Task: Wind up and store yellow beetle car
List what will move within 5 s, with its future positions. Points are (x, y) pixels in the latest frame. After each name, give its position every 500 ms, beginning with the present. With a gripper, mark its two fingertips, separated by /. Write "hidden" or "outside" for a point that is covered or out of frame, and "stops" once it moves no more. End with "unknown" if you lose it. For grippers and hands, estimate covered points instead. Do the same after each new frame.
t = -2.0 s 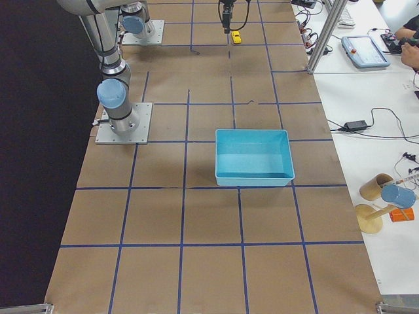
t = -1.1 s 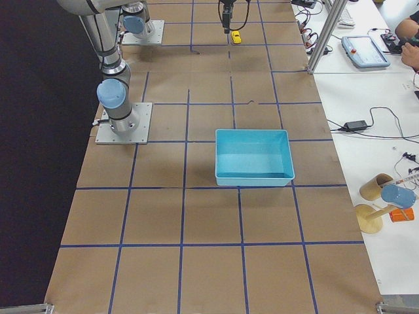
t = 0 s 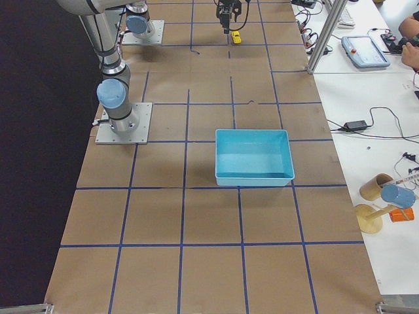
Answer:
robot's left gripper: (235, 23)/(222, 25) (236, 27)/(222, 27) (241, 27)/(227, 28) (243, 32)/(230, 32) (241, 37)/(229, 37) (239, 39)/(230, 38) (238, 38)/(231, 37) (239, 35)/(232, 35) (239, 37)/(233, 37) stops

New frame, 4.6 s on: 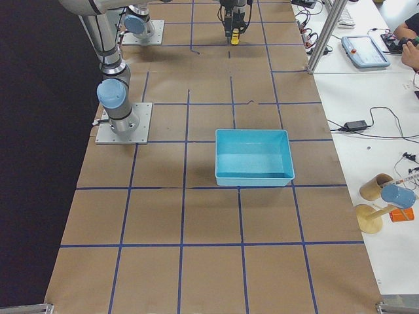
yellow beetle toy car: (235, 38) (235, 37) (234, 36) (234, 35) (234, 32) (233, 29) (233, 26) (233, 34) (232, 44) (234, 72) (235, 100)
robot's left gripper: (238, 39)/(232, 39) (237, 40)/(231, 39) (237, 39)/(230, 38) (237, 36)/(230, 36) (237, 34)/(230, 34) (236, 32)/(230, 32) (236, 29)/(230, 28) (236, 27)/(229, 27) (240, 19)/(231, 18) (239, 11)/(229, 11) (237, 5)/(226, 6)

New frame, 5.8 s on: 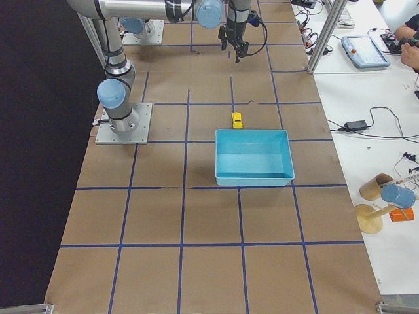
yellow beetle toy car: (237, 120) (237, 120) (237, 120) (237, 120) (238, 120) (241, 119) (243, 114) (244, 108) (245, 127) (246, 148) (247, 161)
robot's right gripper: (224, 55)/(237, 66) (224, 84)/(240, 91) (229, 105)/(246, 107) (231, 113)/(248, 114) (232, 118)/(246, 118) (235, 118)/(243, 118) (240, 107)/(249, 109) (247, 106)/(252, 111) (252, 125)/(254, 133) (253, 150)/(254, 158) (249, 157)/(250, 165)

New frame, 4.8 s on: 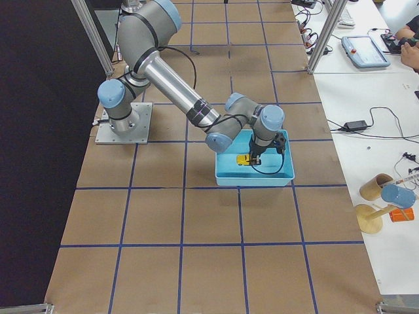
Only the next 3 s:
robot's right gripper: (250, 156)/(251, 164) (249, 157)/(250, 166) (250, 146)/(253, 162) (243, 87)/(248, 103) (230, 40)/(233, 53) (225, 33)/(227, 45) (224, 33)/(226, 46)

